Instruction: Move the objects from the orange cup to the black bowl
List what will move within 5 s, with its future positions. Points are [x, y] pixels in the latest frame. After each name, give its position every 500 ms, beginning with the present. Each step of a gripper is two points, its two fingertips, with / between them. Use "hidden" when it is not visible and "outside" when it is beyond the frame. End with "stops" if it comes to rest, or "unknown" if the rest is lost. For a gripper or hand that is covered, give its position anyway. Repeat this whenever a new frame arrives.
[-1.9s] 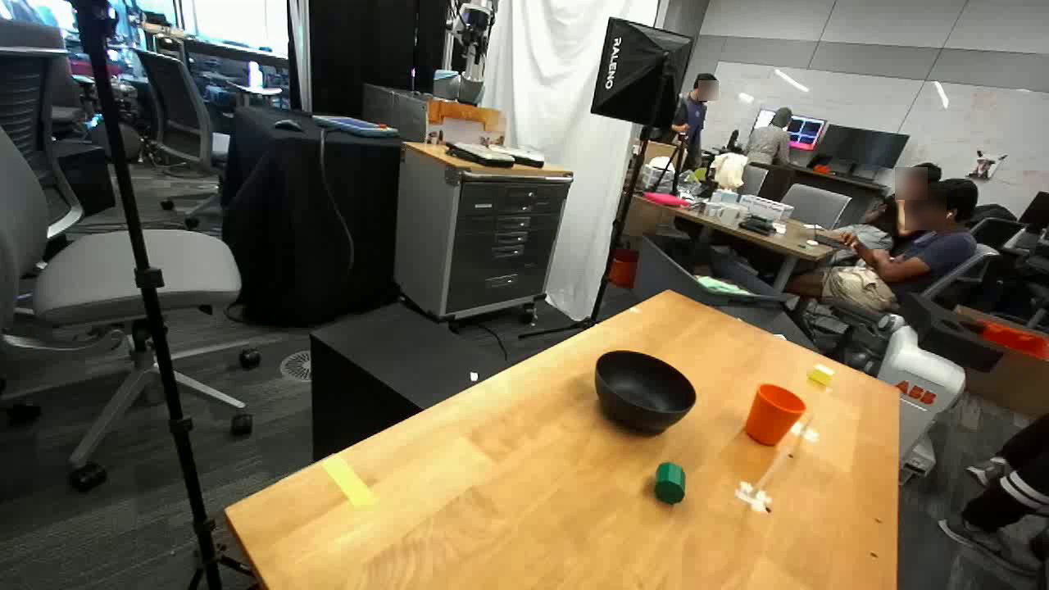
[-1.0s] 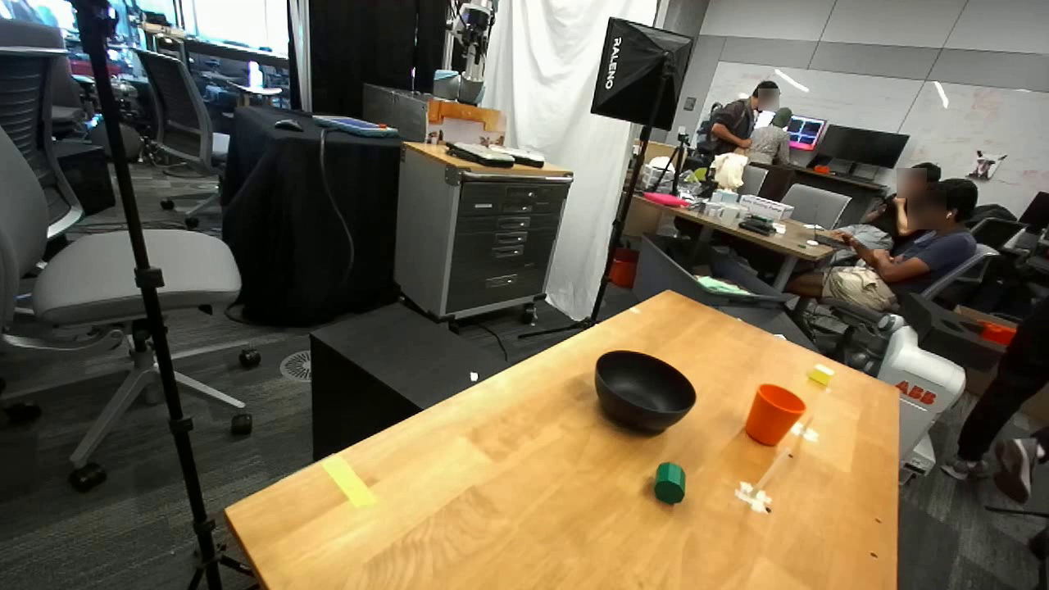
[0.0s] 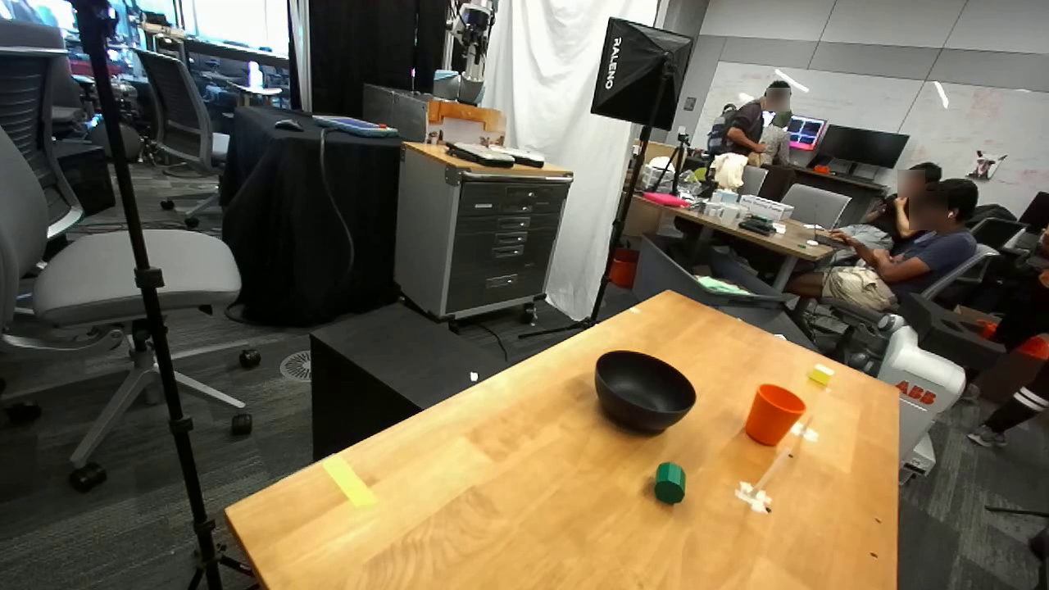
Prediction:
gripper: outside outside outside outside outside outside outside outside/[1034, 196] [1025, 263]/[974, 229] [989, 297]/[934, 269] [972, 333]/[916, 310]

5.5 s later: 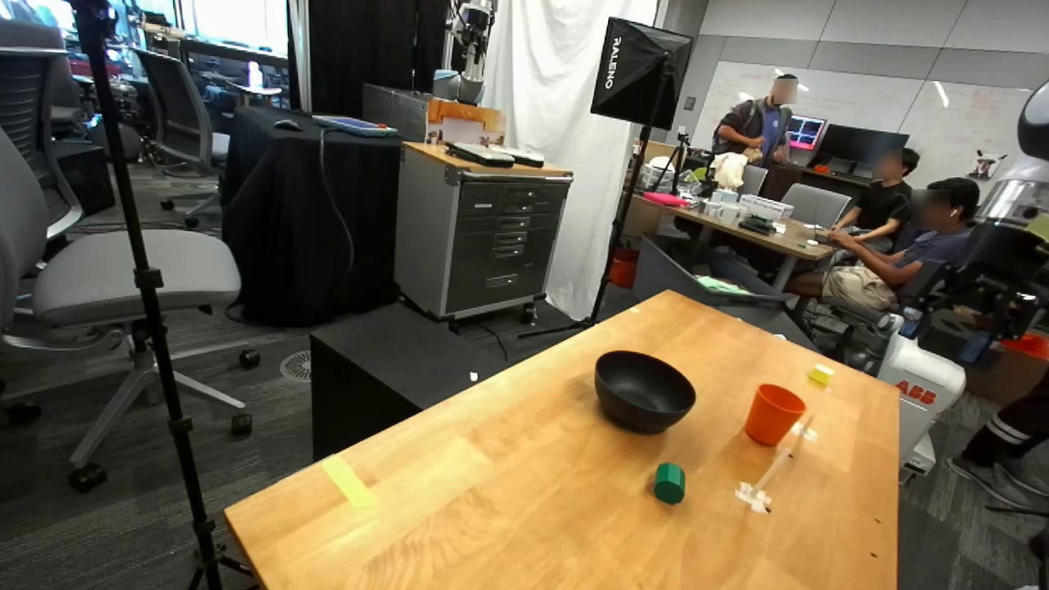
gripper: [965, 359]/[909, 339] [944, 368]/[888, 345] [898, 370]/[847, 345] [868, 363]/[819, 341] [858, 386]/[808, 364] [859, 407]/[807, 387] [869, 414]/[815, 394] [856, 414]/[804, 394] [839, 427]/[787, 408] [832, 430]/[782, 411] [808, 428]/[787, 419]

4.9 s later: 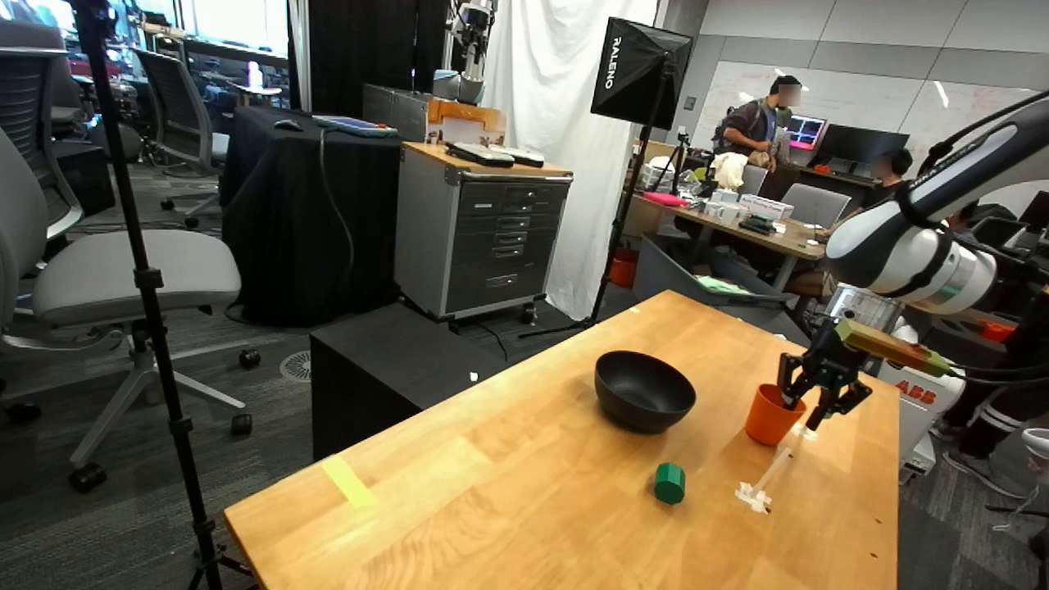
orange cup: [774, 413] [769, 416] [765, 416] [763, 396] [761, 376] [758, 356] [738, 338] [719, 319] [703, 318] [700, 339] [703, 333]
gripper: [811, 428]/[785, 418] [795, 425]/[791, 423] [792, 425]/[787, 424] [787, 411]/[783, 410] [789, 396]/[785, 394] [784, 368]/[781, 366] [770, 348]/[767, 346] [741, 331]/[737, 329] [723, 331]/[720, 329] [719, 354]/[715, 353] [721, 346]/[718, 345]

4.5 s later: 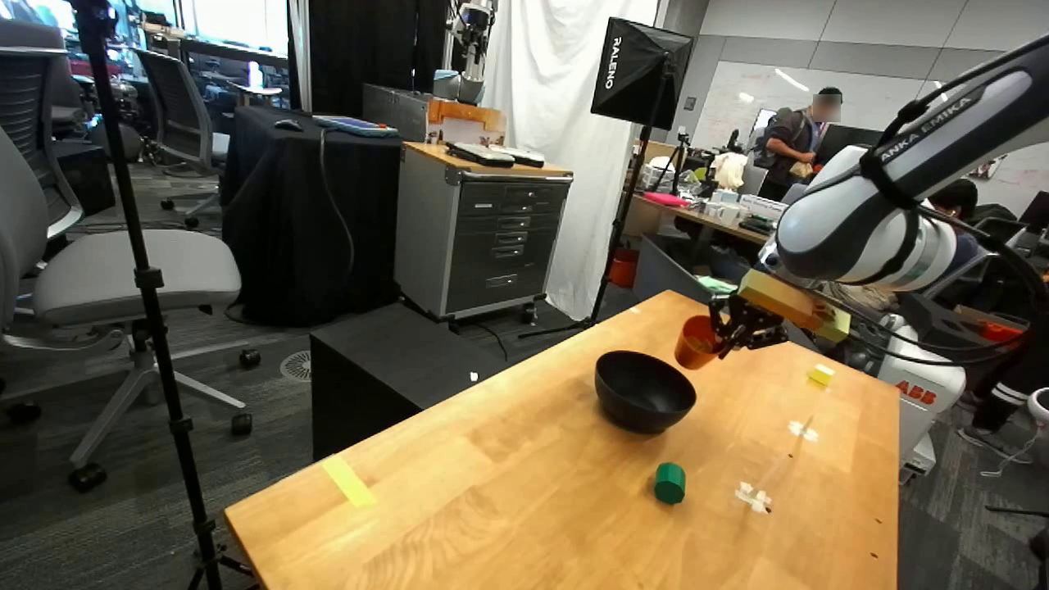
orange cup: [700, 341] [704, 332] [699, 328] [691, 331] [688, 344] [686, 351] [684, 345] [681, 340] [678, 337] [678, 329] [680, 318]
yellow round piece: hidden [693, 338] [686, 335] [678, 337] [676, 349] [676, 358] [674, 351] [673, 349] [652, 381] [641, 400] [641, 401]
yellow round piece: hidden hidden [688, 334] [683, 335] [680, 347] [678, 354] [676, 348] [674, 345] [672, 344] [672, 338] [674, 328]
gripper: [719, 355]/[716, 353] [721, 346]/[718, 344] [716, 341]/[712, 340] [705, 345]/[701, 344] [705, 354]/[701, 352] [705, 363]/[702, 362] [702, 351]/[699, 350] [701, 347]/[698, 346] [697, 344]/[693, 343] [697, 339]/[693, 338] [711, 310]/[708, 309]

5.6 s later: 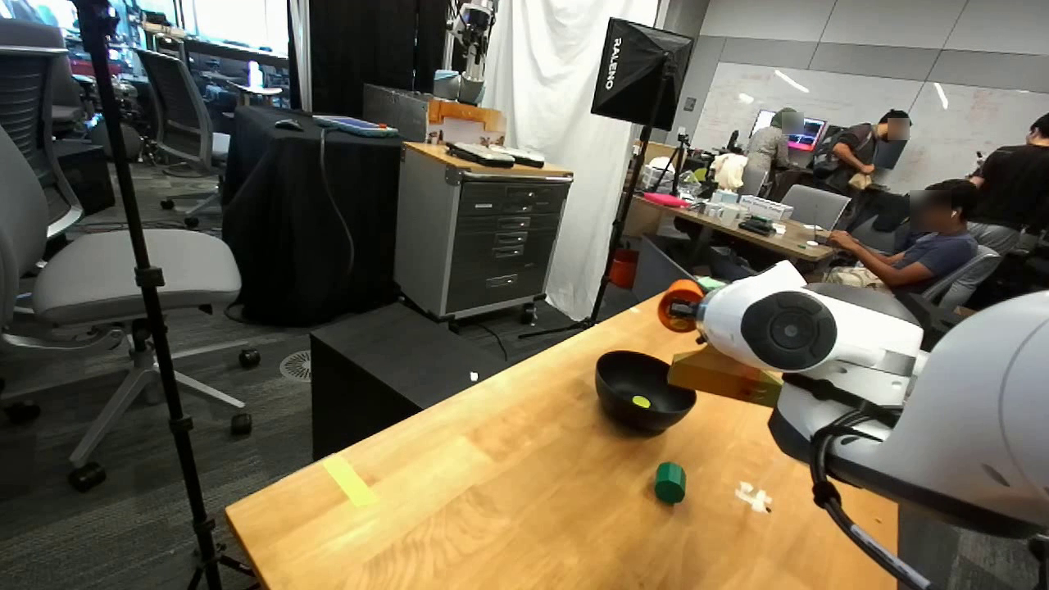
orange cup: [682, 305] [672, 319] [665, 327] [662, 330] [664, 332] [668, 330] stops
yellow round piece: [677, 316] [667, 331] [656, 352] [648, 374] [644, 384] stops
white round piece: hidden hidden hidden hidden [656, 369] [639, 398] stops
gripper: [702, 314]/[698, 313] [694, 326]/[690, 325] [685, 335]/[681, 334] [681, 337]/[678, 336] [686, 342]/[682, 342] stops

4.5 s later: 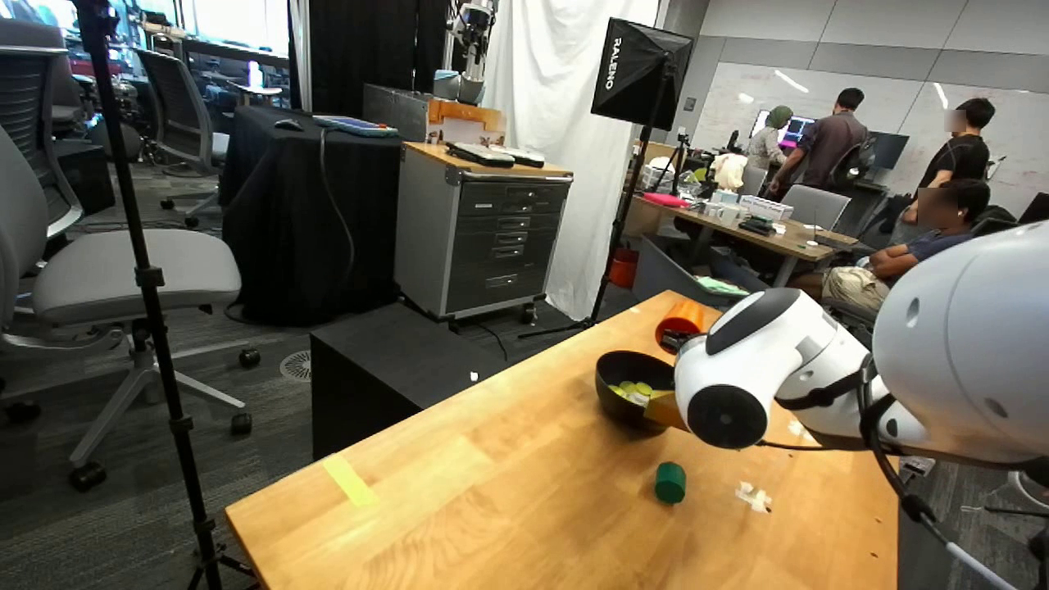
orange cup: [680, 328] [676, 327] [687, 313] [704, 295] [713, 288] [720, 290] [727, 291] [734, 302] [742, 315] [749, 327] [749, 336]
gripper: [699, 339]/[695, 338] [693, 338]/[689, 337] [703, 325]/[700, 323] [720, 312]/[717, 310] [725, 308]/[722, 306] [727, 305]/[725, 303] [741, 314]/[738, 311] [760, 332]/[758, 330] [771, 345]/[768, 342] [774, 351]/[771, 348] [780, 369]/[777, 366]

